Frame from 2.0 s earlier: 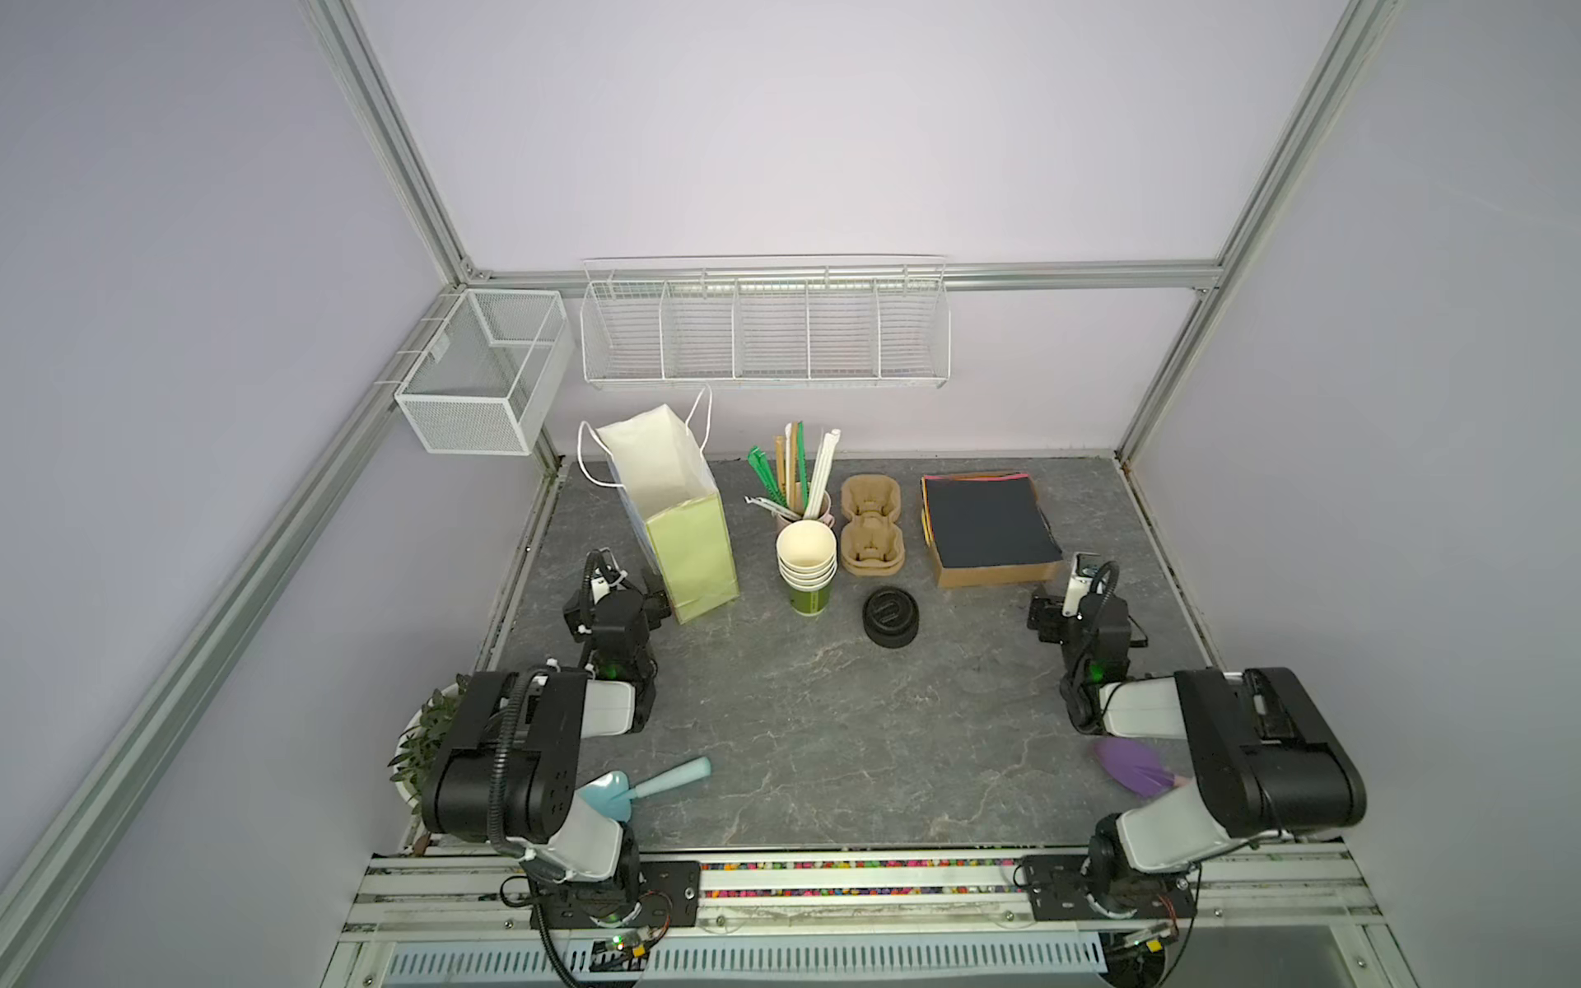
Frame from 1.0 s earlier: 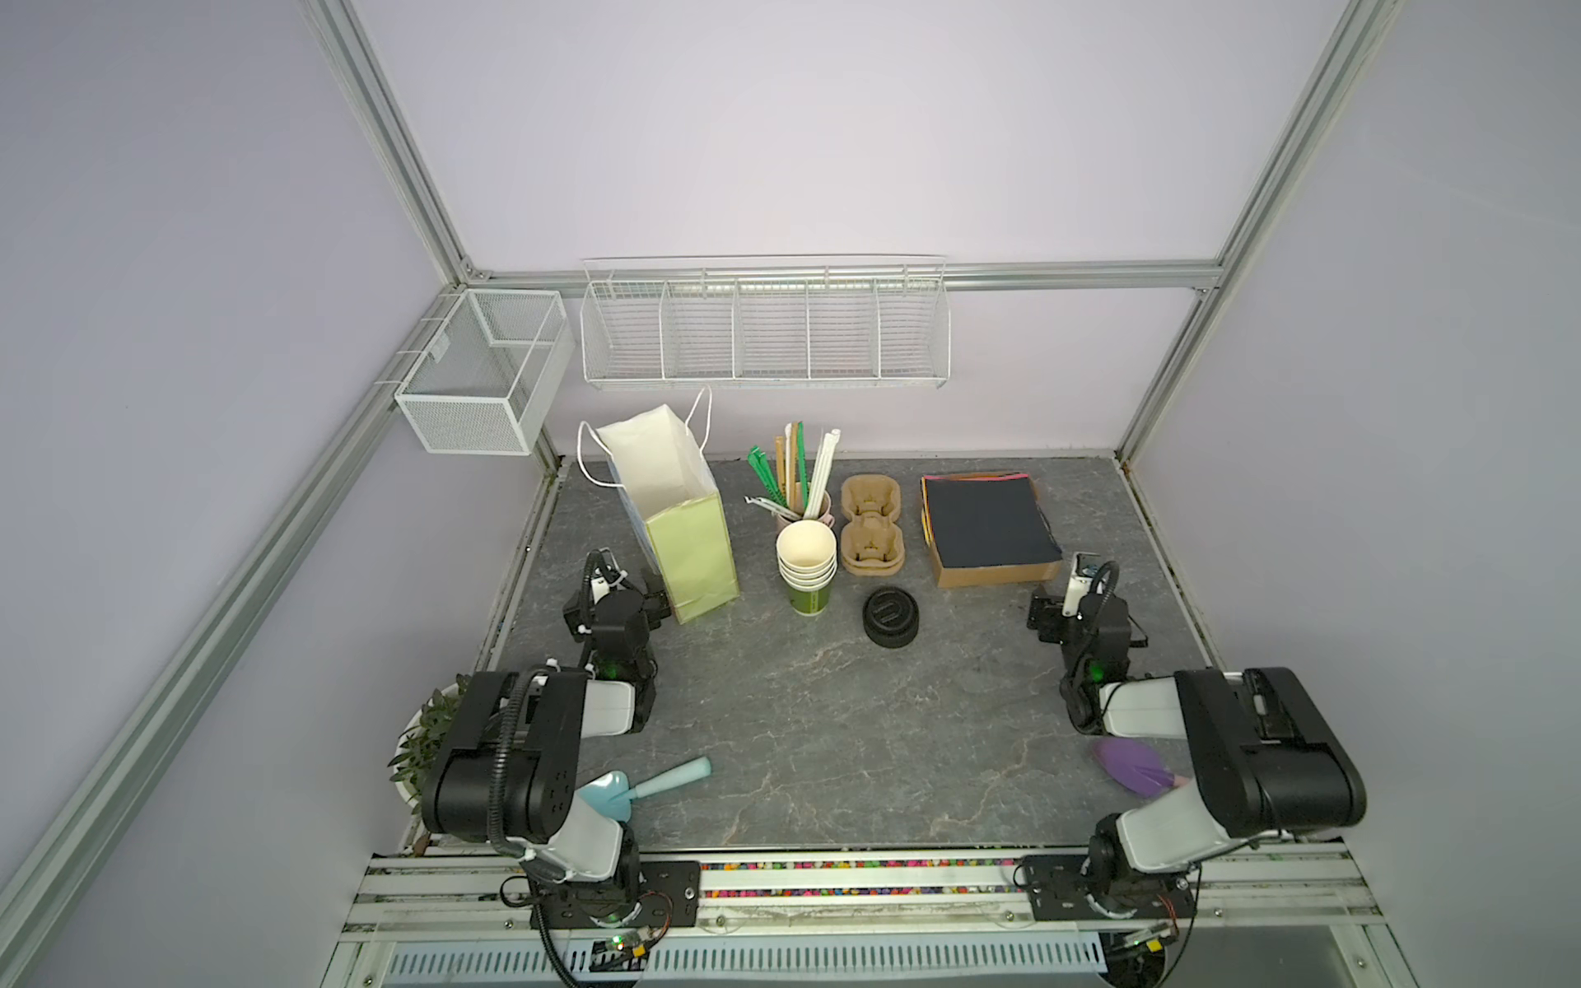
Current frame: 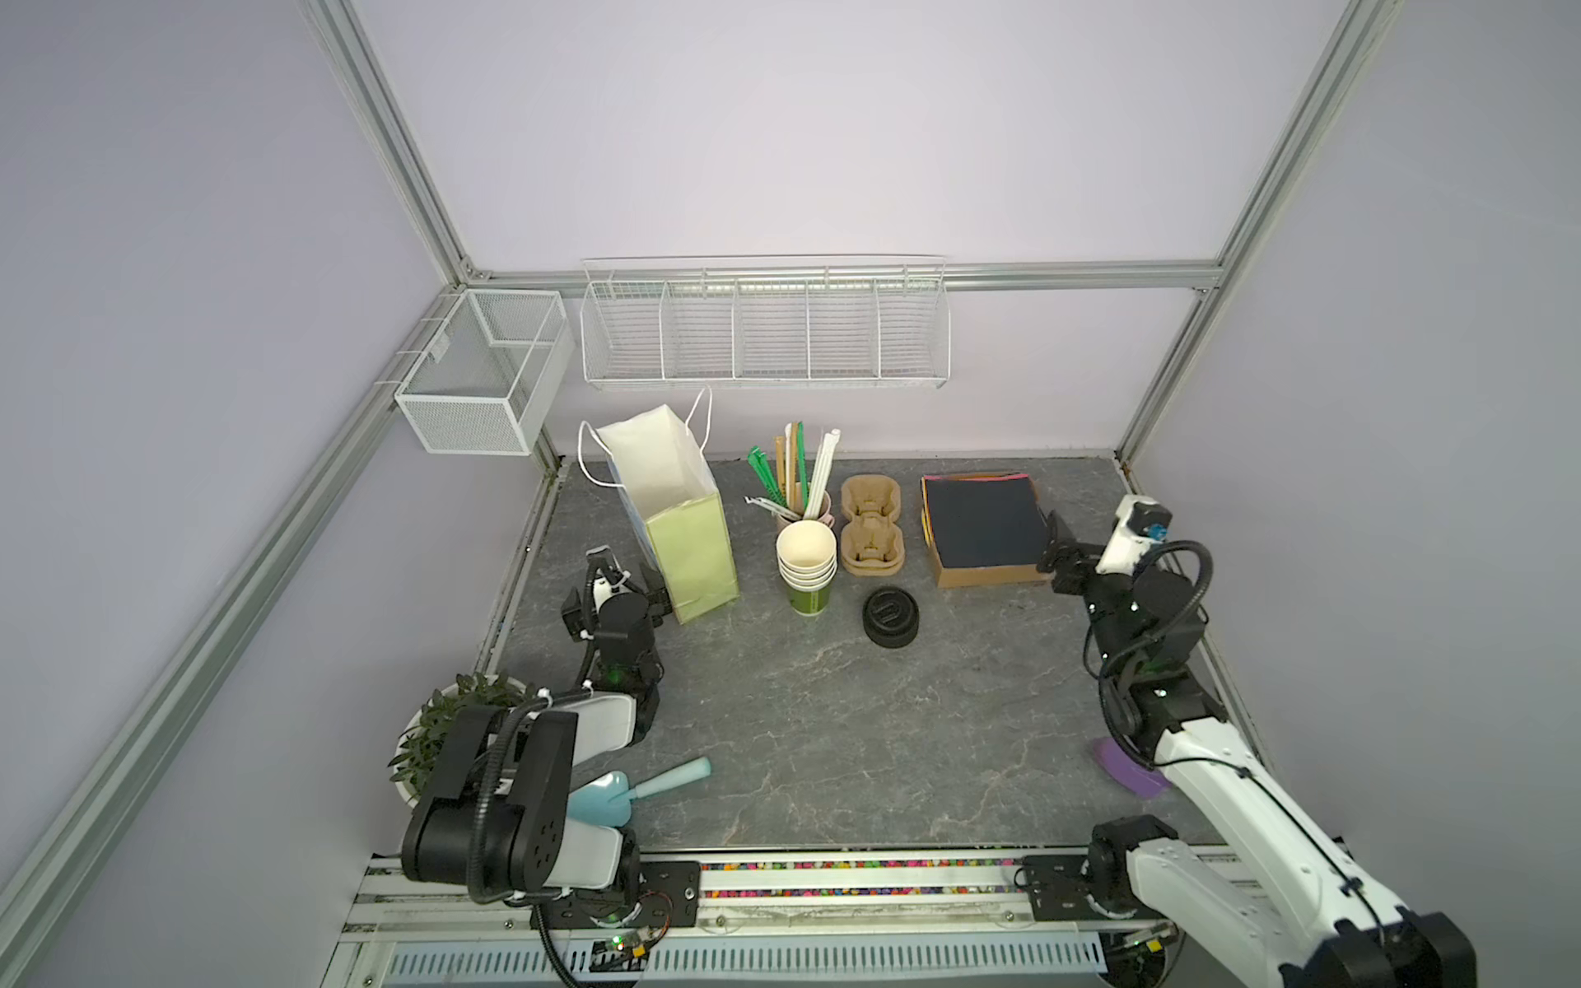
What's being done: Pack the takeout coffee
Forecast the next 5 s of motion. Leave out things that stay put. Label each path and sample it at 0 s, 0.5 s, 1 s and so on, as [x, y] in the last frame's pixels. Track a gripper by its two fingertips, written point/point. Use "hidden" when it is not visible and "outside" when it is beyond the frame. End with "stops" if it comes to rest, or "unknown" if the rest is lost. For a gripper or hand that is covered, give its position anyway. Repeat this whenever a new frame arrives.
black paper cup: [805, 553] [805, 553] [805, 553] [805, 553] [805, 553] [805, 553] [803, 553] [801, 553] [800, 546] [804, 527] [840, 513]
robot's left gripper: [578, 589]/[640, 569] [561, 554]/[621, 514] [573, 572]/[629, 531] [608, 590]/[671, 560] [627, 598]/[689, 571] [637, 602]/[698, 576] [644, 604]/[702, 579] [666, 608]/[725, 588] [670, 608]/[730, 590] [664, 608]/[727, 589] [655, 601]/[720, 580]
robot's right gripper: [1049, 514]/[1111, 521] [1001, 502]/[1050, 514] [883, 519]/[932, 514] [834, 527]/[863, 521] [821, 534]/[840, 529] [818, 534]/[831, 530] [822, 535]/[826, 534] [821, 534]/[824, 533] [821, 526]/[823, 526] [821, 514]/[824, 514] [856, 469]/[859, 469]

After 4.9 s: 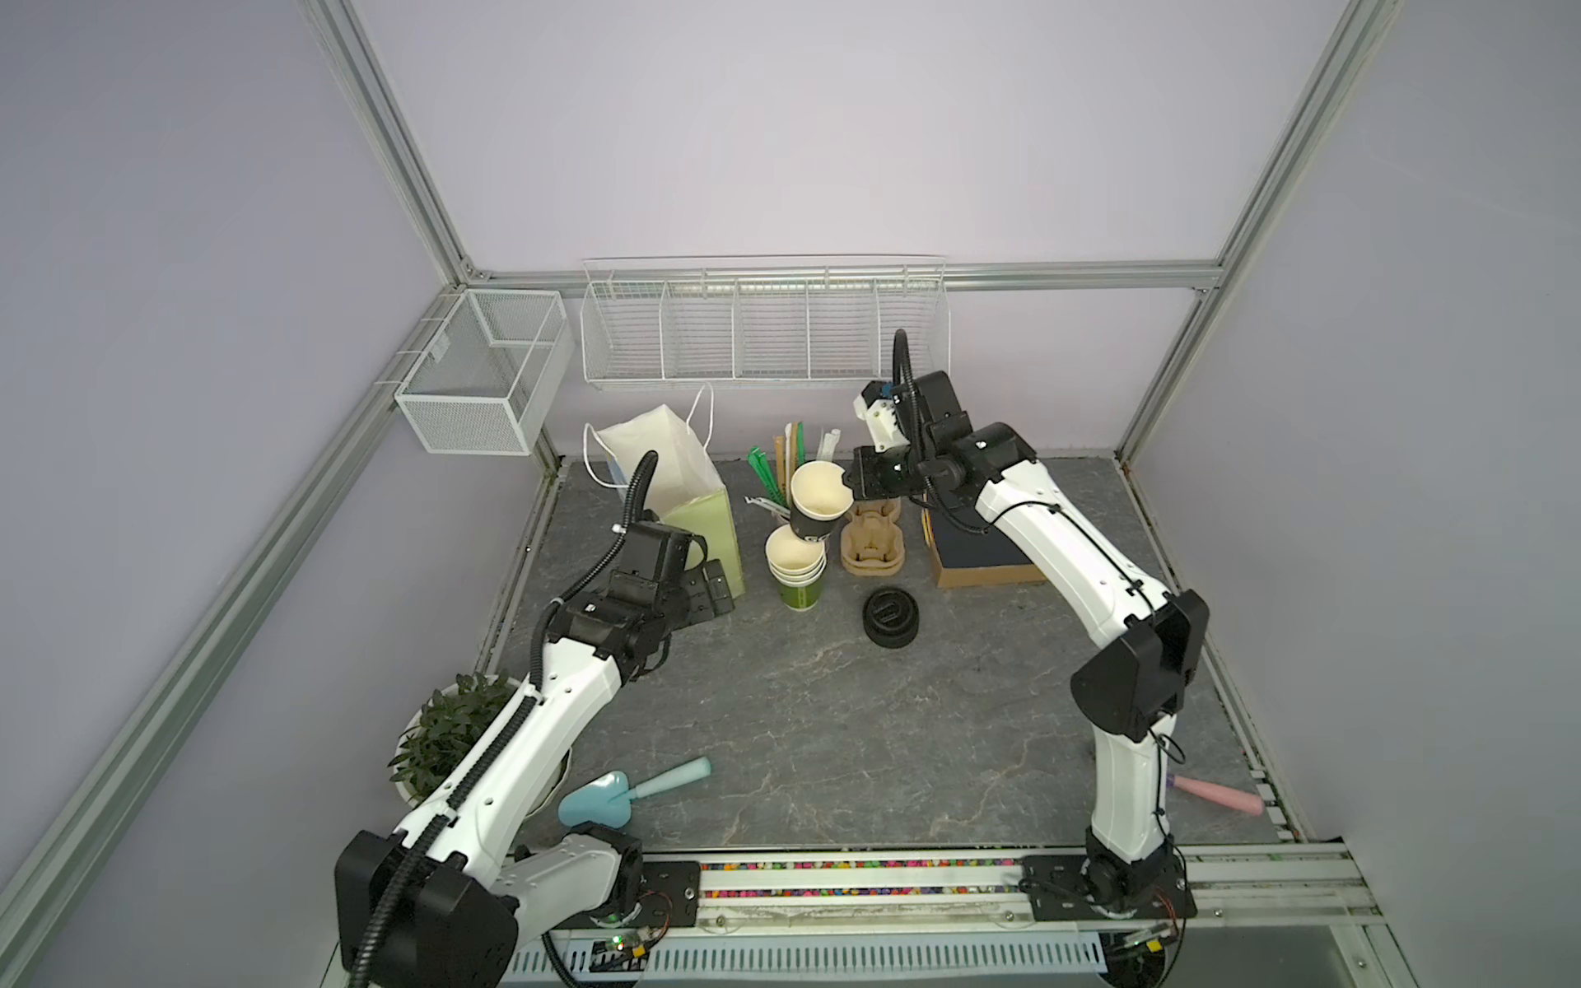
black paper cup: [820, 499] [921, 570] [971, 644] stops
robot's left gripper: [656, 603]/[721, 583] [663, 586]/[727, 562] [678, 578]/[739, 551] [686, 579]/[749, 555] stops
robot's right gripper: [843, 479]/[845, 479] [945, 514]/[948, 513] [999, 628]/[1002, 629] [1000, 644]/[1008, 645] [989, 607]/[1045, 616] [946, 562]/[1002, 563] [877, 613]/[936, 590] [873, 626]/[921, 602] stops

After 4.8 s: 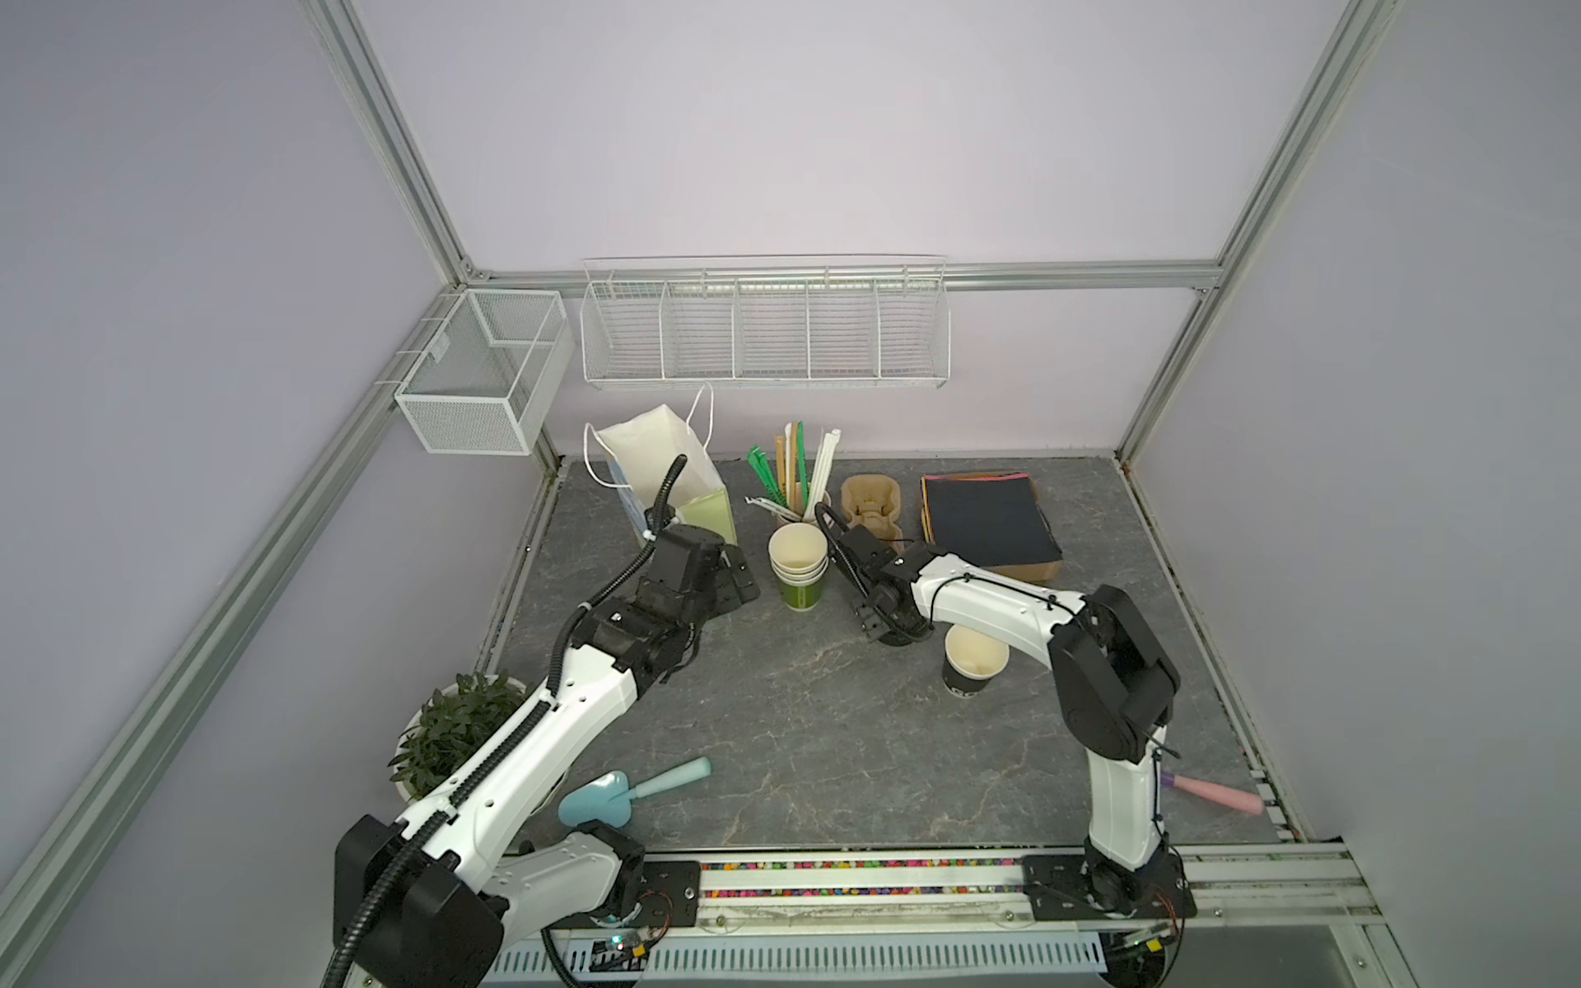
robot's left gripper: [680, 588]/[743, 563] [680, 588]/[743, 564] [679, 589]/[742, 565] [697, 596]/[758, 574] [761, 623]/[818, 606] [798, 648]/[852, 632] [815, 648]/[868, 630] [828, 639]/[878, 619] stops

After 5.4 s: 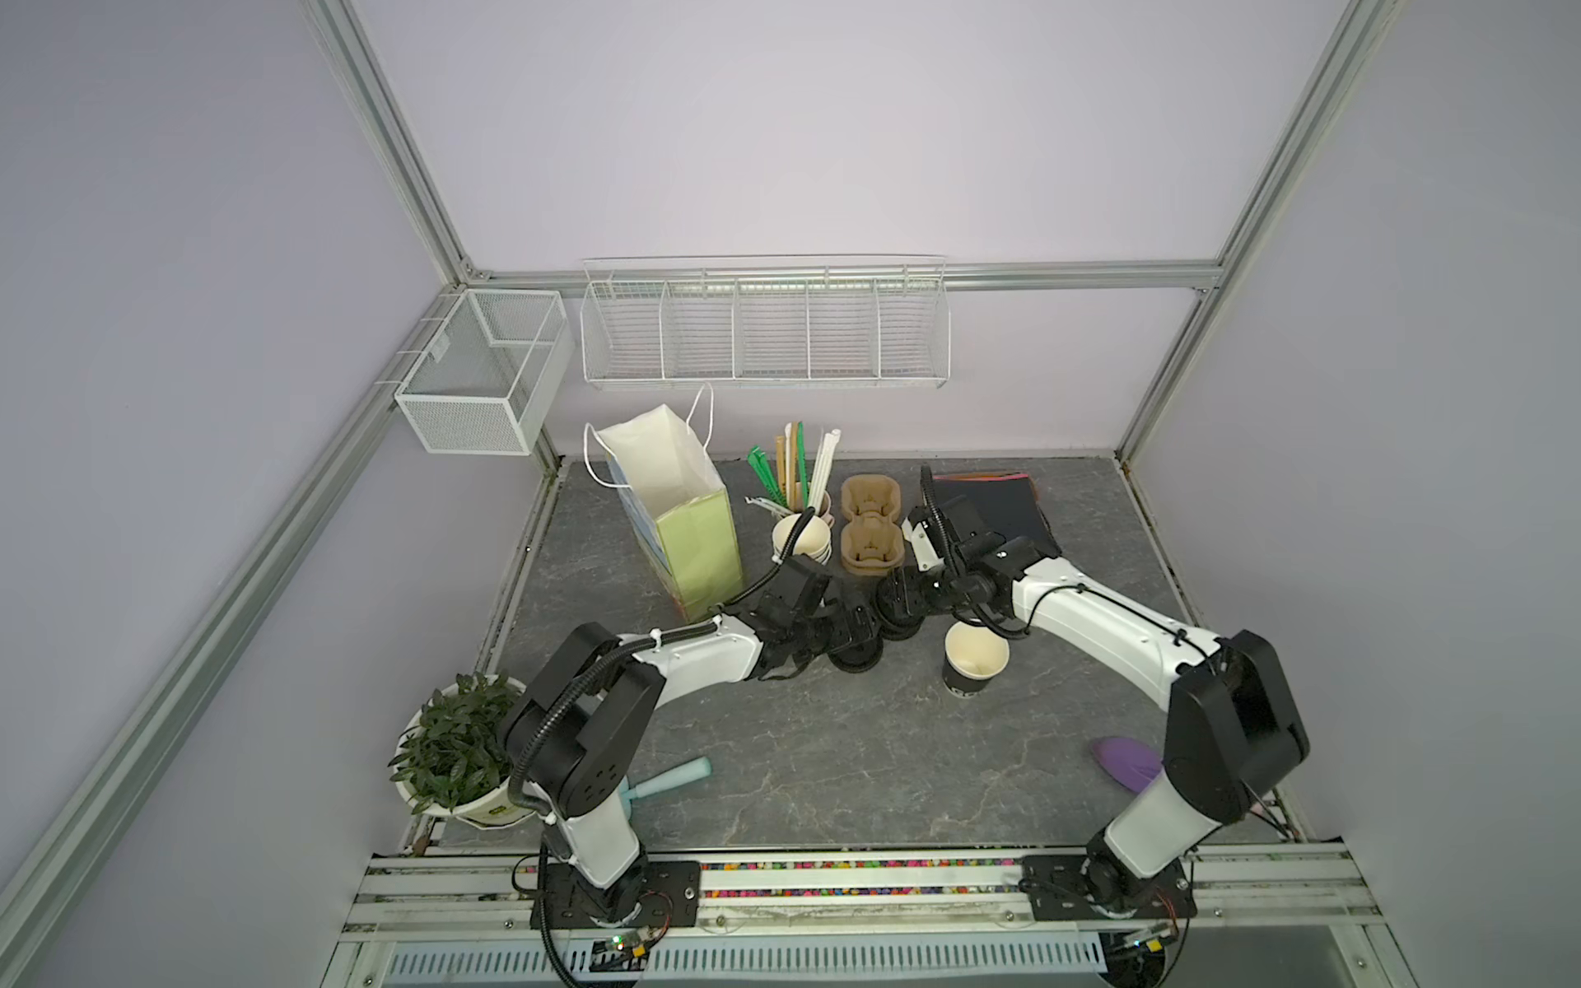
black cup lid: [904, 595] [923, 589] [954, 605] [976, 640] stops
robot's left gripper: [831, 643]/[880, 622] [812, 612]/[866, 595] [776, 605]/[835, 592] [764, 611]/[825, 598] [762, 615]/[823, 603] [761, 617]/[823, 605] [761, 618]/[823, 607] [761, 623]/[822, 611] [760, 626]/[821, 615] [764, 632]/[825, 621] [804, 632]/[865, 626]
robot's right gripper: [882, 599]/[918, 597] [901, 582]/[940, 578] [950, 617]/[993, 610] [962, 639]/[1006, 630] [959, 644]/[1002, 634] stops

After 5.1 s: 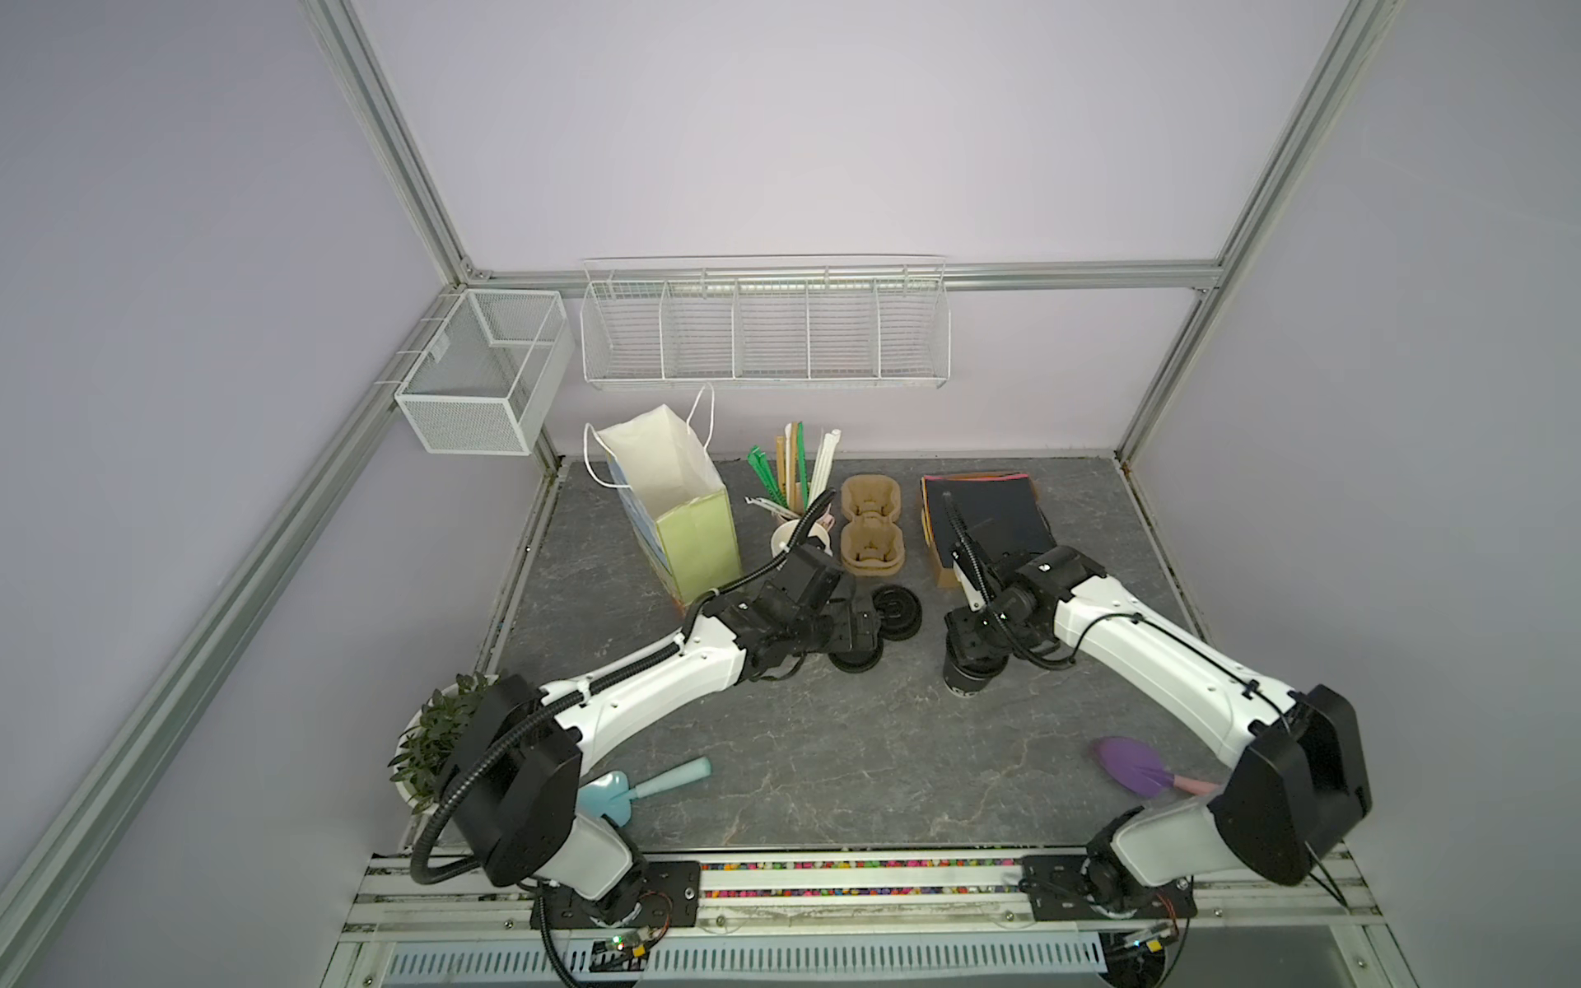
robot's left gripper: [815, 628]/[876, 622] [886, 626]/[946, 626] [892, 642]/[951, 642] [892, 640]/[951, 640] [892, 640]/[950, 640] [878, 623]/[941, 624] [867, 602]/[930, 599] [862, 601]/[926, 598] [863, 602]/[926, 599] [867, 605]/[930, 603] [883, 618]/[943, 617]

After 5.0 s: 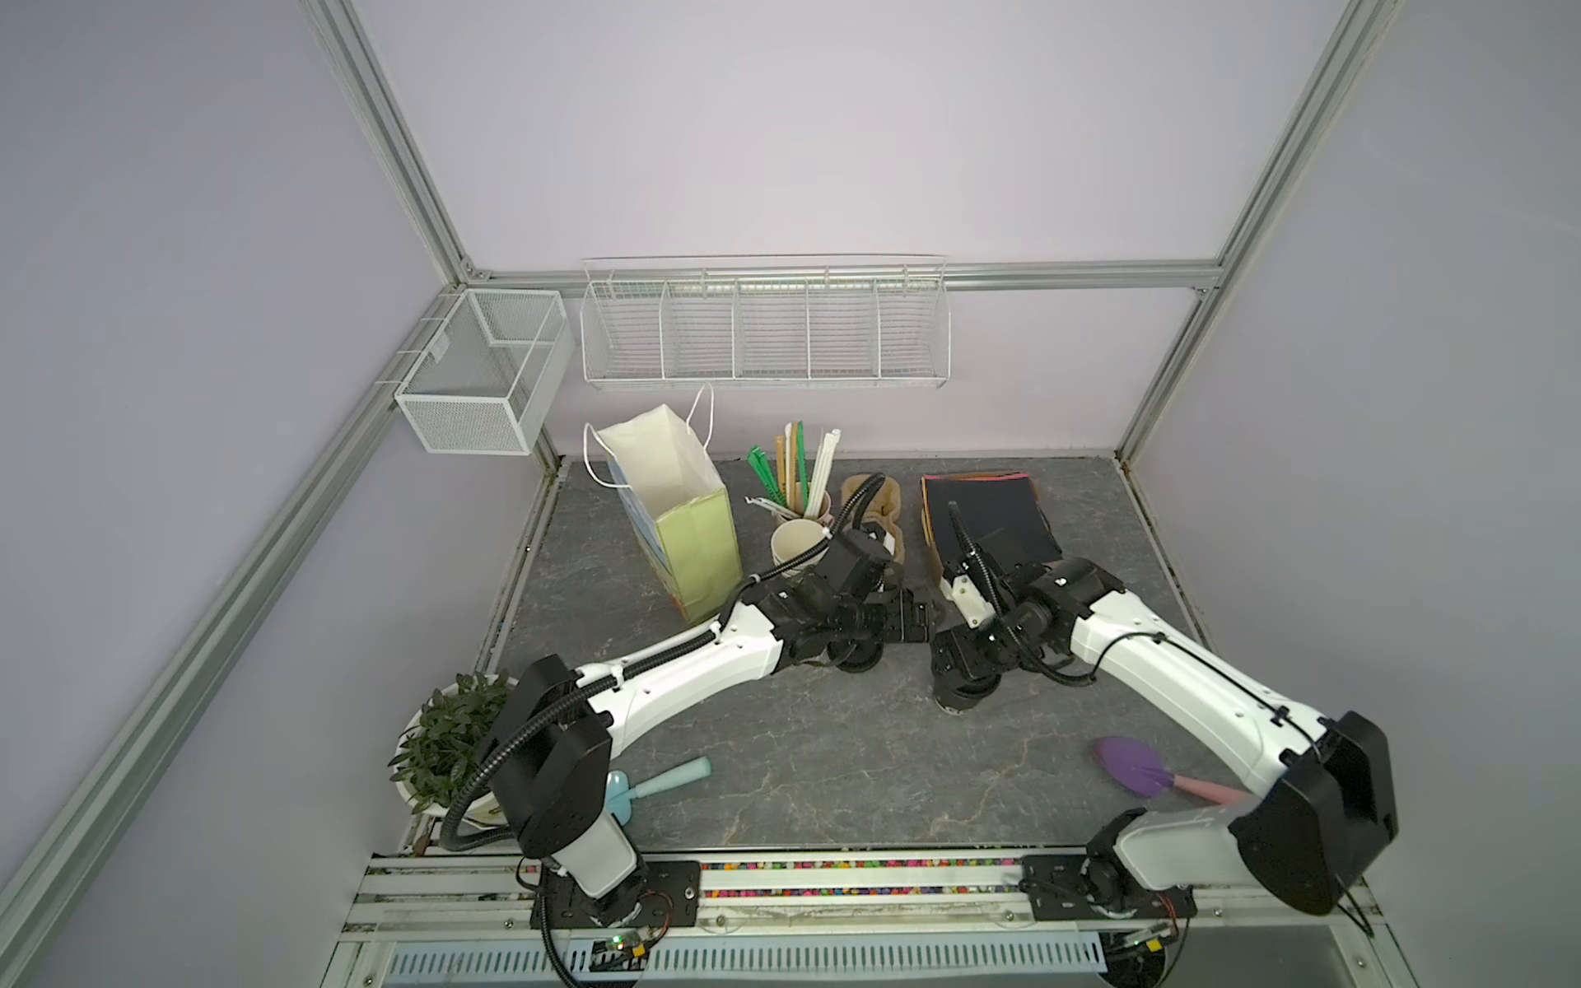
robot's left gripper: [883, 618]/[943, 617] [885, 634]/[943, 634] [893, 651]/[948, 653] [898, 658]/[953, 661] [901, 661]/[956, 665] [907, 663]/[961, 668] [915, 661]/[970, 667] [922, 660]/[976, 667] [933, 659]/[987, 667] [940, 645]/[995, 654] [903, 656]/[963, 663]
robot's right gripper: [935, 673]/[990, 655] [936, 671]/[991, 652] [940, 680]/[993, 659] [939, 691]/[990, 667] [940, 695]/[990, 670] [940, 696]/[992, 671] [932, 697]/[981, 672] [926, 691]/[975, 668] [931, 684]/[981, 665] [954, 668]/[1004, 654] [1004, 646]/[1052, 664]

